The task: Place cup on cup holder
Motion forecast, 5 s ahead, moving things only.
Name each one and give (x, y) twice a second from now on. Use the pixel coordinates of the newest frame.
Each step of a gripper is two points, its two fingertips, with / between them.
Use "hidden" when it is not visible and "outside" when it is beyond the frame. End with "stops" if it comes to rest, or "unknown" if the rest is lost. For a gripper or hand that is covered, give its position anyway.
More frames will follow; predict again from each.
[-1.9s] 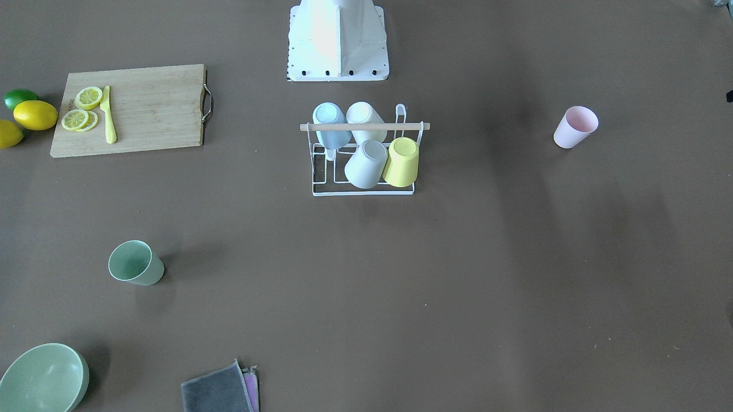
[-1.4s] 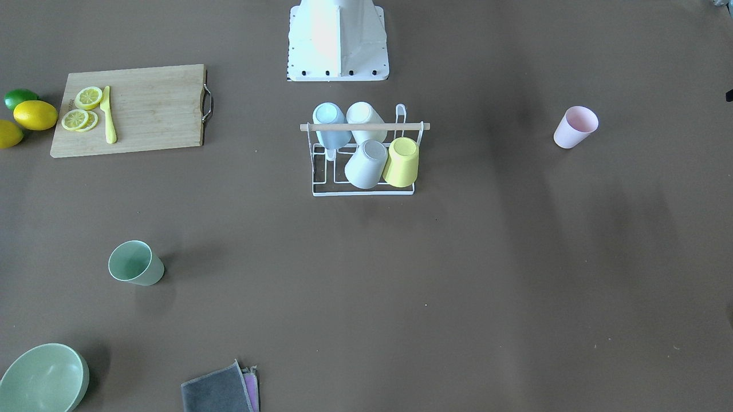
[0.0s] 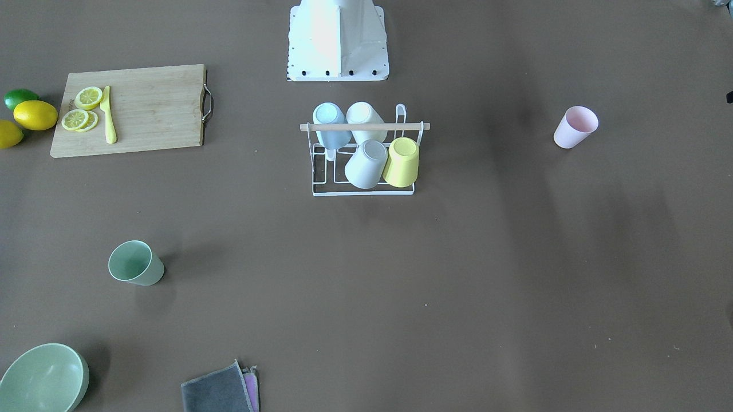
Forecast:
robot's left gripper: outside/(729, 99) outside/(728, 91) outside/(728, 88) outside/(729, 93) outside/(707, 96) outside/(696, 94) (711, 105)/(665, 95) (683, 140)/(639, 127) (660, 167)/(616, 152) (627, 170)/(586, 153) (598, 158)/(563, 139)
robot's right gripper: outside outside outside outside outside outside outside outside outside (30, 207)/outside (71, 241)/(13, 250)

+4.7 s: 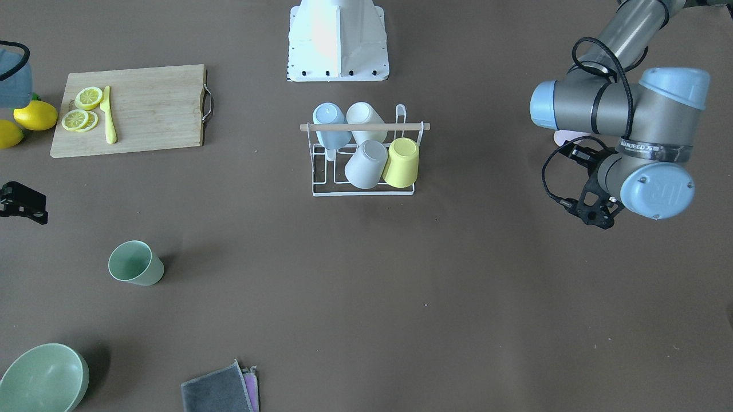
robot's left gripper: (610, 166)/(572, 148) (592, 154)/(558, 134) (582, 145)/(551, 125) (583, 138)/(552, 118) (582, 136)/(552, 115) (587, 136)/(558, 114) (584, 134)/(556, 111) (585, 131)/(557, 109) (580, 128)/(553, 105) (576, 125)/(550, 101) (583, 115)/(557, 91)
robot's right gripper: (44, 219)/outside (90, 257)/(32, 267) (115, 301)/(57, 311) (137, 316)/(80, 327) (156, 304)/(104, 314) (160, 294)/(112, 303) (156, 292)/(109, 302) (162, 287)/(115, 296) (162, 282)/(115, 291) (167, 275)/(121, 283) (170, 271)/(125, 278)

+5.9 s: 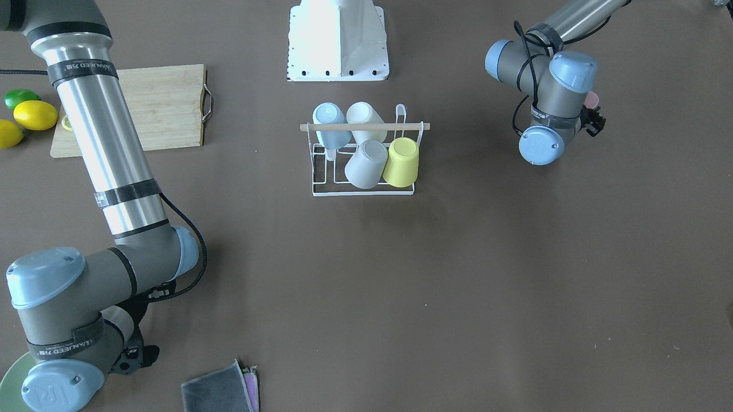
pink cup: (580, 110) (582, 110) (578, 111) (562, 114) (545, 115) (524, 98) (490, 77) (459, 73) (432, 71) (422, 71) (411, 72)
mint green cup: hidden hidden hidden hidden (145, 304) (196, 310) (239, 310) (277, 278) (308, 243) (322, 210) (337, 178)
robot's left gripper: (597, 108)/(574, 89) (609, 99)/(589, 82) (592, 119)/(572, 101) (583, 130)/(560, 114) (561, 133)/(535, 117) (535, 121)/(510, 106) (498, 99)/(473, 86) (466, 85)/(440, 72) (441, 94)/(414, 83) (433, 81)/(406, 72) (420, 89)/(394, 81)
robot's right gripper: (165, 269)/(134, 274) (154, 272)/(121, 279) (155, 290)/(121, 300) (161, 304)/(125, 319) (175, 314)/(139, 333) (226, 319)/(190, 340) (266, 314)/(233, 339) (320, 282)/(290, 311) (333, 228)/(310, 263) (354, 168)/(340, 203) (362, 151)/(349, 186)

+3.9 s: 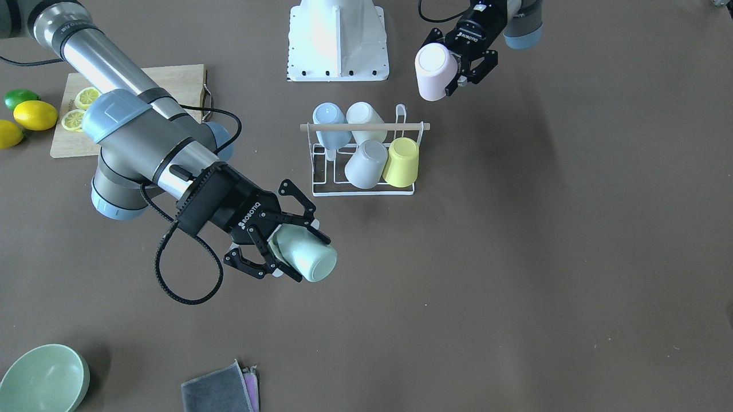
pink cup: (435, 71) (424, 71) (414, 72) (406, 73) (410, 77) (408, 87) (405, 90) (403, 93) (403, 95) (403, 98) (402, 106)
mint green cup: (304, 252) (318, 219) (333, 186) (345, 158) (345, 145) (340, 147) (337, 147) (333, 148) (333, 146) (332, 146) (330, 153)
robot's left gripper: (445, 93)/(418, 81) (434, 85)/(407, 75) (424, 86)/(398, 78) (416, 91)/(391, 83) (421, 96)/(394, 87) (419, 105)/(392, 96) (415, 109)/(388, 100) (414, 111)/(388, 102) (414, 114)/(388, 104) stops
robot's right gripper: (331, 245)/(305, 279) (347, 182)/(332, 218) (361, 152)/(349, 187) (362, 144)/(351, 178) (362, 131)/(353, 165) (356, 133)/(348, 166) (351, 133)/(344, 166) (348, 134)/(341, 167) (349, 136)/(341, 168) (345, 131)/(338, 163) (342, 127)/(334, 165)

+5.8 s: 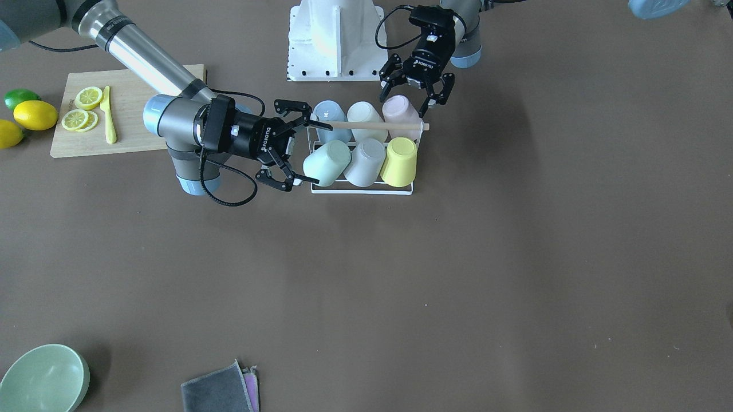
robot's left gripper: (419, 113)/(383, 99) (447, 97)/(408, 81) (462, 106)/(421, 93) (480, 146)/(437, 129) (521, 180)/(476, 159) (629, 206)/(584, 187) outside/(703, 177) outside outside stops
robot's right gripper: (330, 140)/(315, 190) (319, 192)/(292, 240) (304, 239)/(262, 283) (249, 257)/(197, 285) (163, 264)/(104, 277) (55, 241)/outside outside outside outside outside outside

